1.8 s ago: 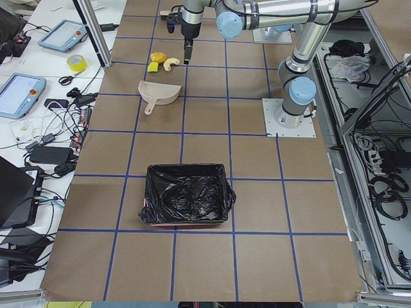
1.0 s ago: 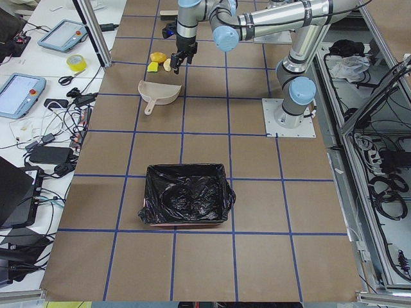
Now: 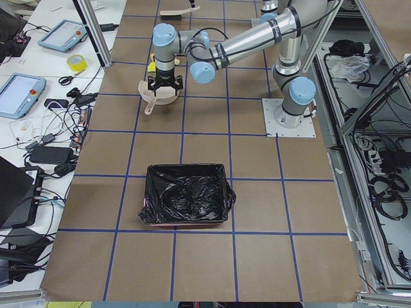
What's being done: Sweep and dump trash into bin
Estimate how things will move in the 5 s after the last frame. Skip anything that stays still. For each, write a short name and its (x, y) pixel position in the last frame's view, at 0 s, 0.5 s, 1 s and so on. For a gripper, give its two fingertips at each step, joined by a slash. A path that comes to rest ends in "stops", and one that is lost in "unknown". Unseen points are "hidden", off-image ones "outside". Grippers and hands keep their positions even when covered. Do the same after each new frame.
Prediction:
beige hand brush with black bristles: (177, 13) (177, 13) (177, 13) (177, 13) (177, 13) (177, 13) (176, 13) (175, 21) (174, 29) (173, 38) (171, 47)
robot's left gripper: (157, 95)/(176, 94) (148, 103)/(166, 103) (141, 106)/(159, 107) (144, 109)/(161, 109) (145, 110)/(161, 110) (148, 111)/(159, 111) (149, 110)/(158, 110) (150, 109)/(156, 110) (150, 108)/(156, 109) (150, 108)/(156, 108) (150, 104)/(156, 104)
robot's right gripper: (193, 8)/(190, 1) (196, 15)/(193, 9) (196, 15)/(193, 10) (196, 15)/(194, 10) (195, 14)/(194, 11) (195, 13)/(194, 11) (194, 13)/(194, 11) (193, 22)/(194, 20) (193, 35)/(193, 33) (193, 43)/(193, 39) (191, 50)/(192, 47)

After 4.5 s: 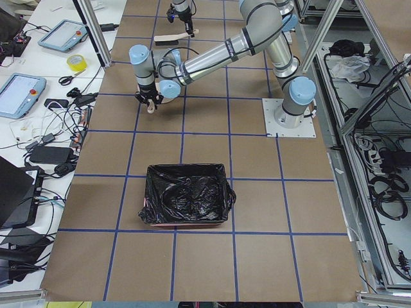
beige hand brush with black bristles: (173, 38) (171, 46) (170, 53) (169, 57) (169, 61) (167, 66) (166, 70) (166, 68) (169, 65) (174, 61) (179, 56)
robot's right gripper: (193, 42)/(193, 39) (192, 50)/(192, 47) (191, 56)/(191, 53) (192, 65)/(192, 61) (191, 74)/(191, 71) (188, 79)/(189, 76) (186, 78)/(186, 76) (185, 74)/(185, 72) (186, 72)/(187, 70) (191, 65)/(191, 62) (200, 57)/(201, 54)

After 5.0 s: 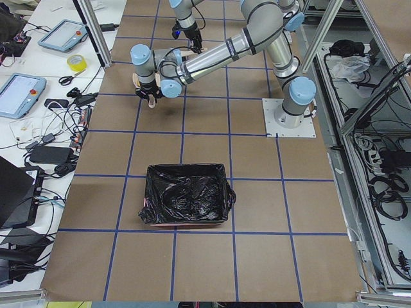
beige dustpan: (155, 85) (154, 84) (159, 94) (167, 110) (176, 127) (181, 146) (186, 166) (191, 186) (192, 194) (191, 196) (189, 198)
beige hand brush with black bristles: (179, 56) (177, 43) (175, 32) (174, 22) (172, 13) (173, 11) (175, 11) (177, 10) stops
yellow and green sponge: hidden hidden hidden hidden (177, 135) (178, 151) (181, 171) (183, 191) (182, 199) (181, 199) (179, 198)
orange-yellow bread roll: hidden (141, 81) hidden hidden hidden hidden hidden hidden (173, 191) (174, 188) (175, 183)
robot's left gripper: (150, 102)/(156, 102) (149, 102)/(155, 102) (148, 108)/(154, 107) (152, 125)/(159, 125) (163, 154)/(171, 155) (174, 188)/(182, 190) (166, 216)/(175, 220) (159, 216)/(167, 221) (154, 216)/(161, 222) (147, 213)/(154, 220) (146, 210)/(152, 216)
robot's right gripper: (201, 56)/(202, 53) (197, 42)/(198, 39) (188, 33)/(189, 30) (187, 23)/(187, 20) (189, 12)/(189, 9) (191, 11)/(191, 8) (193, 11)/(193, 9) (194, 10)/(195, 8) (195, 12)/(196, 10) stops

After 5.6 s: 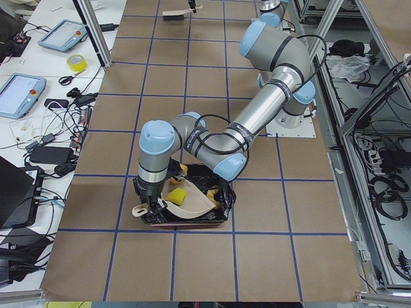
beige dustpan: (186, 199) (181, 204) (180, 203) (183, 200) (179, 197) (180, 193) (188, 187) (193, 184) (192, 175) (188, 158) (179, 122)
yellow and green sponge: (177, 196) (174, 199) (176, 197) (183, 192) (182, 188) (185, 185) (197, 180) (201, 201) stops
orange-yellow bread roll: (177, 177) (175, 181) (185, 182) (201, 180) (207, 179) stops
robot's left gripper: (144, 208)/(150, 214) (138, 208)/(144, 216) (143, 201)/(148, 208) (149, 194)/(154, 201) (146, 191)/(151, 198) (144, 178)/(149, 185) (158, 169)/(164, 175) (166, 164)/(172, 170) (163, 163)/(169, 170) (157, 150)/(164, 157) (149, 116)/(156, 121)
robot's right gripper: (195, 14)/(195, 10) (194, 13)/(194, 8) (190, 3)/outside outside outside outside outside outside stops

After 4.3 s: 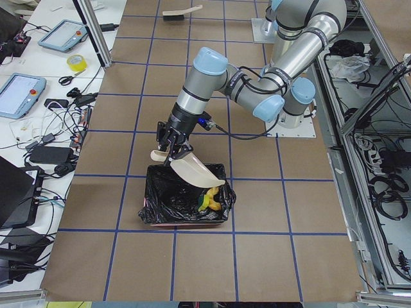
beige dustpan: (191, 169) (182, 134) (172, 98) (161, 80) (158, 79) (158, 85) (159, 90) (159, 94) stops
robot's left gripper: (158, 156)/(164, 163) (151, 127)/(158, 133) (147, 98)/(155, 101) (147, 96)/(155, 97) (146, 100)/(152, 101) (147, 104)/(154, 104) (149, 106)/(155, 107) (149, 111)/(155, 111) (149, 110)/(155, 111) (144, 107)/(157, 108) (142, 81)/(160, 82)

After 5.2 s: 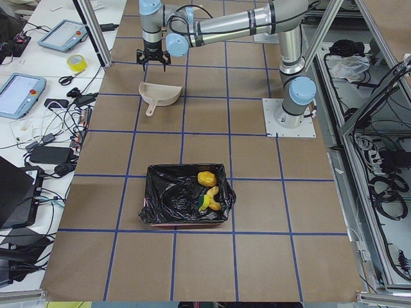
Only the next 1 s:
robot's left gripper: (145, 72)/(163, 72) (158, 55)/(175, 50) (180, 42)/(191, 32)

